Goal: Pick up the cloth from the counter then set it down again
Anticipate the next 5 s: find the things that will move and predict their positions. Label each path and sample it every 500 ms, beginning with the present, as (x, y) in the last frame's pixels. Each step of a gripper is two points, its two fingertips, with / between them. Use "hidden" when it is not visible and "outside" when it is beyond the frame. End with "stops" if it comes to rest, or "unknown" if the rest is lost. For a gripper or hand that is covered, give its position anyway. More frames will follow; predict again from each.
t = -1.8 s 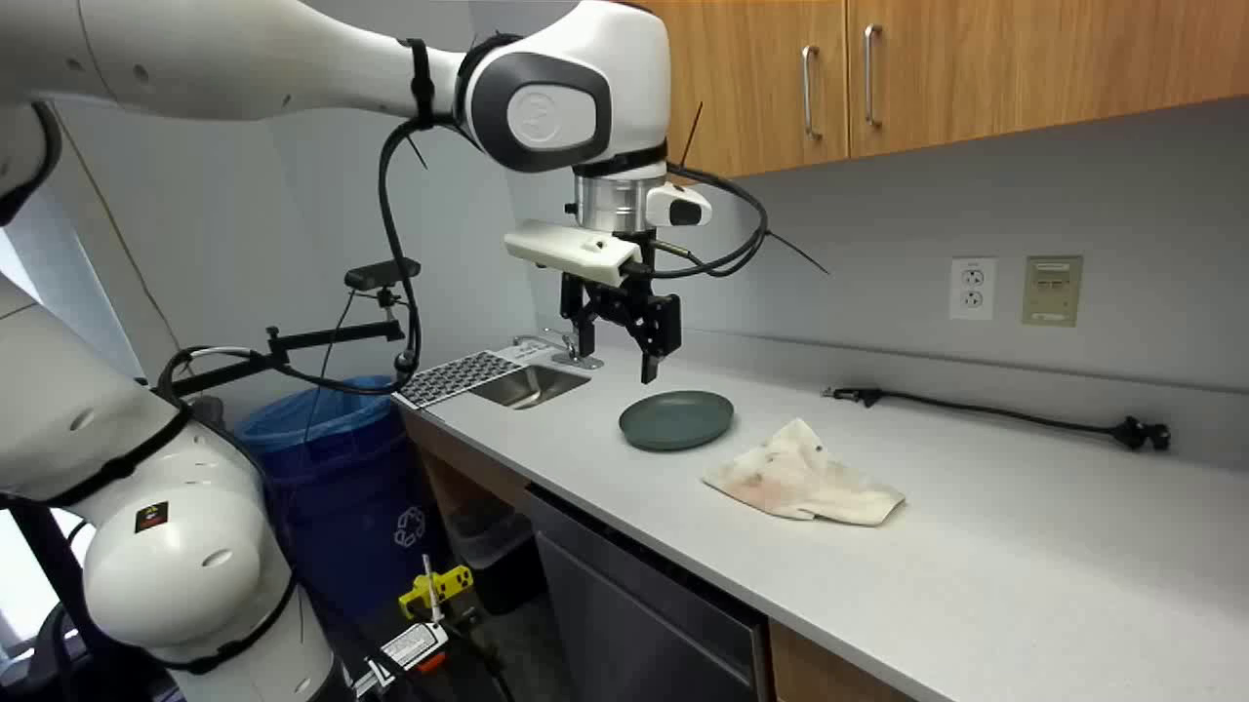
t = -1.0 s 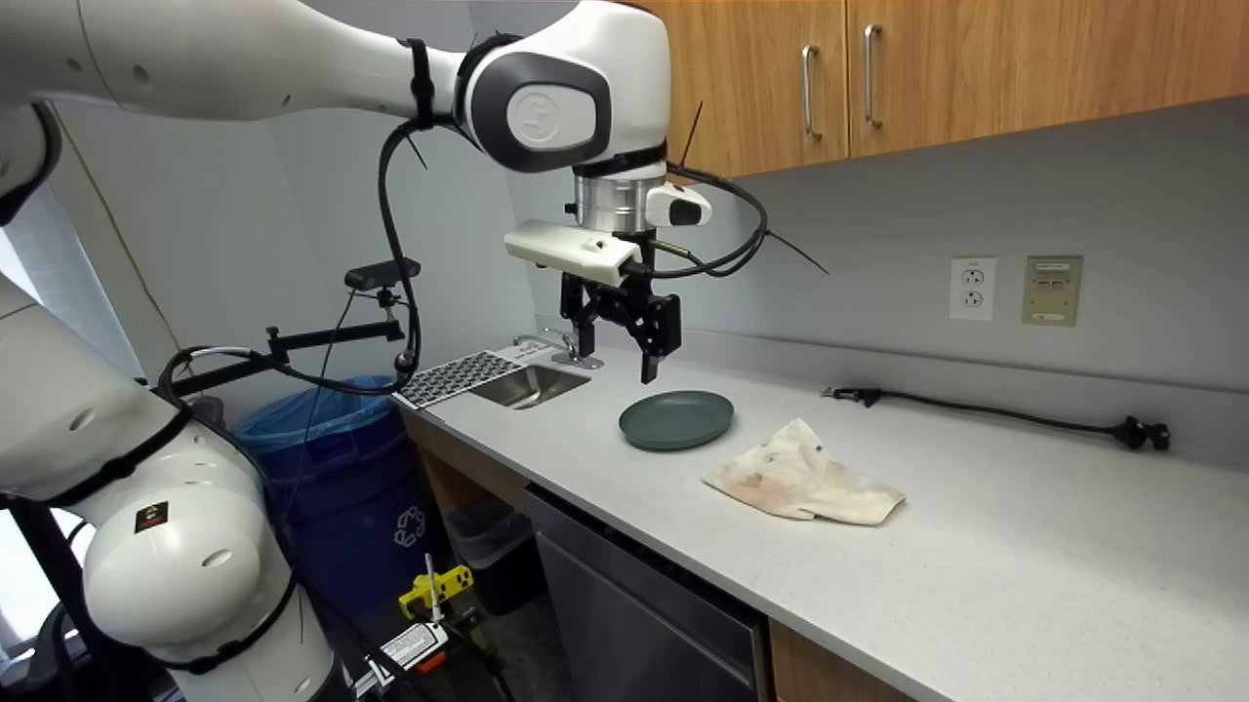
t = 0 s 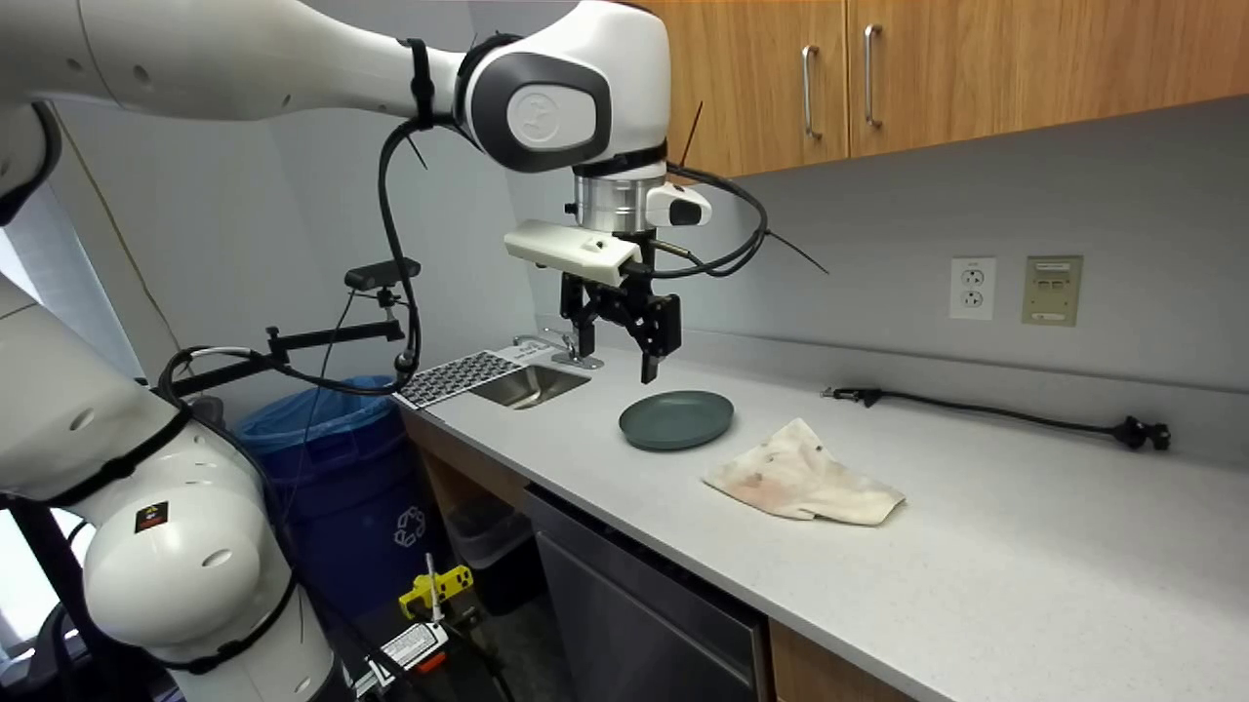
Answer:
gripper: (649, 380)/(591, 357) (649, 380)/(591, 357) (649, 380)/(591, 357) (649, 380)/(591, 357) (649, 380)/(591, 357) (655, 329)/(604, 315) (667, 329)/(616, 316) (724, 342)/(675, 336) (760, 356)/(713, 348) (762, 358)/(716, 350) (766, 387)/(725, 373)

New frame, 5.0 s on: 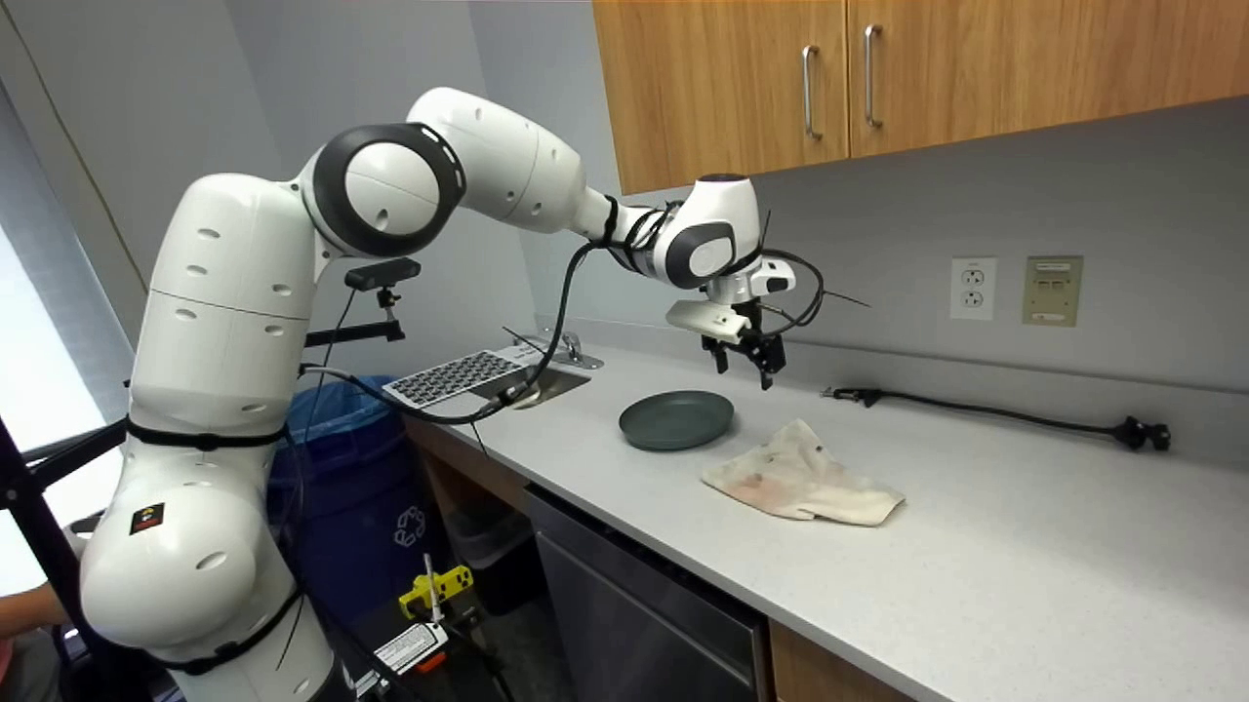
stained white cloth: (800, 480) (800, 480) (800, 480) (800, 480) (800, 479) (799, 475) (796, 455) (801, 397) (763, 347) (770, 351) (756, 357)
gripper: (766, 387)/(725, 373) (792, 407)/(754, 389) (797, 419)/(764, 398) (805, 437)/(776, 412) (807, 446)/(785, 422) (804, 435)/(797, 427) (794, 399)/(793, 399) (782, 319)/(782, 318) (752, 249)/(751, 249) stops

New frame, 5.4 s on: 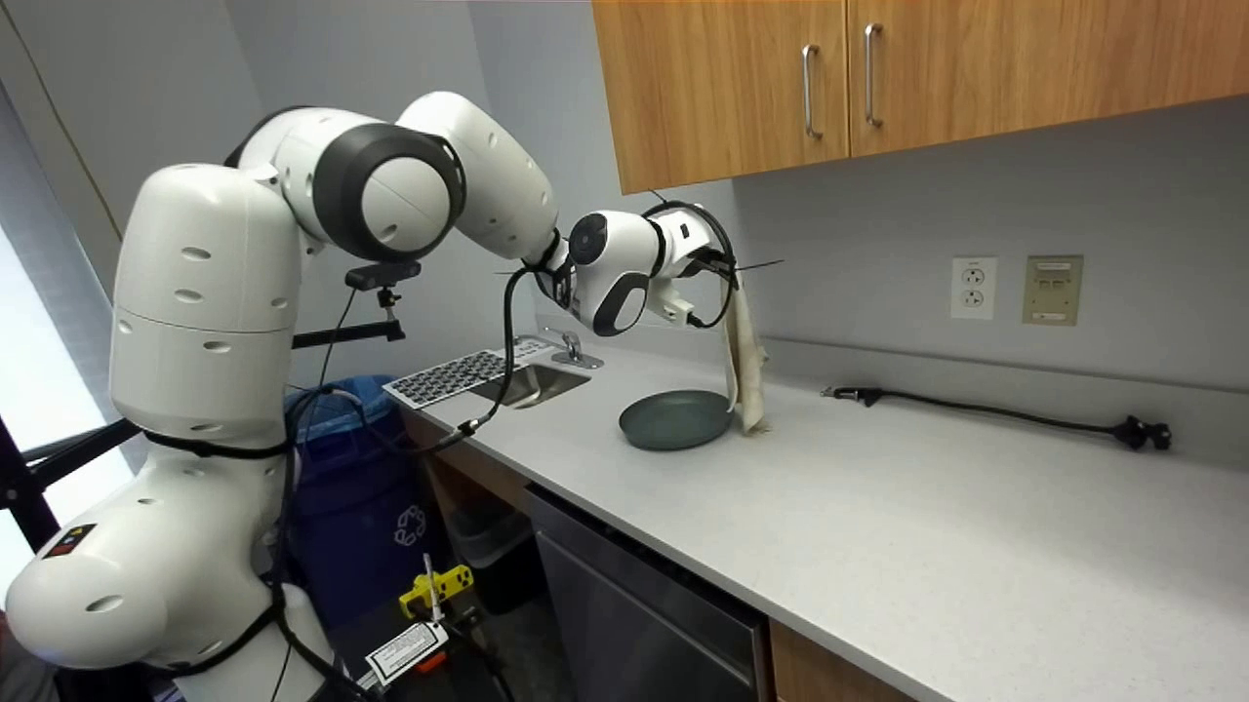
stained white cloth: (744, 363) (738, 381) (731, 389) (731, 384) (734, 370) (734, 360) (679, 411) (686, 463) (685, 478) stops
gripper: (728, 262)/(728, 261) (720, 284)/(720, 284) (714, 287)/(713, 287) (716, 276)/(715, 276) (721, 241)/(720, 241) (716, 237)/(715, 237) (684, 294)/(683, 293) (689, 358)/(688, 358) (671, 398)/(670, 398) (657, 427)/(656, 427) (701, 434)/(700, 433)

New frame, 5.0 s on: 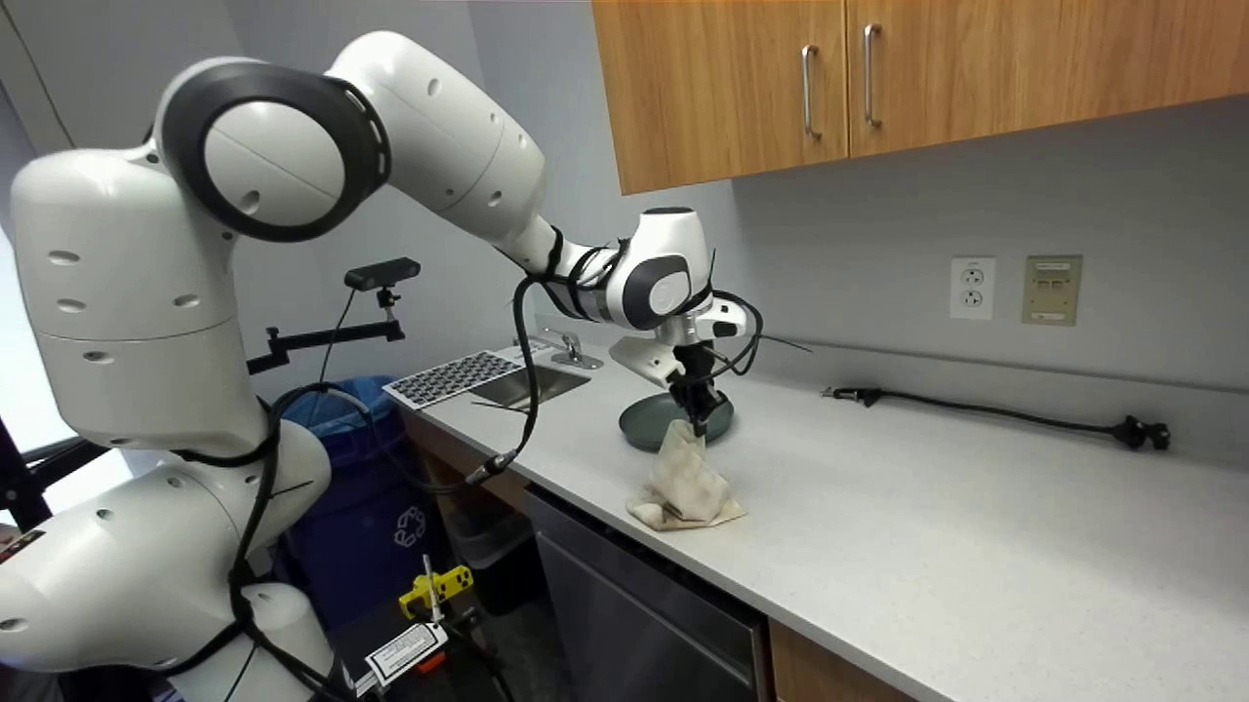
gripper: (701, 434)/(700, 433) (703, 447)/(703, 447) (689, 451)/(689, 451) (703, 464)/(703, 463) (704, 475)/(697, 468) (713, 443)/(687, 426) (694, 409)/(663, 391) (671, 415)/(657, 406) (651, 401)/(651, 401) (656, 377)/(639, 372) (665, 357)/(626, 351)

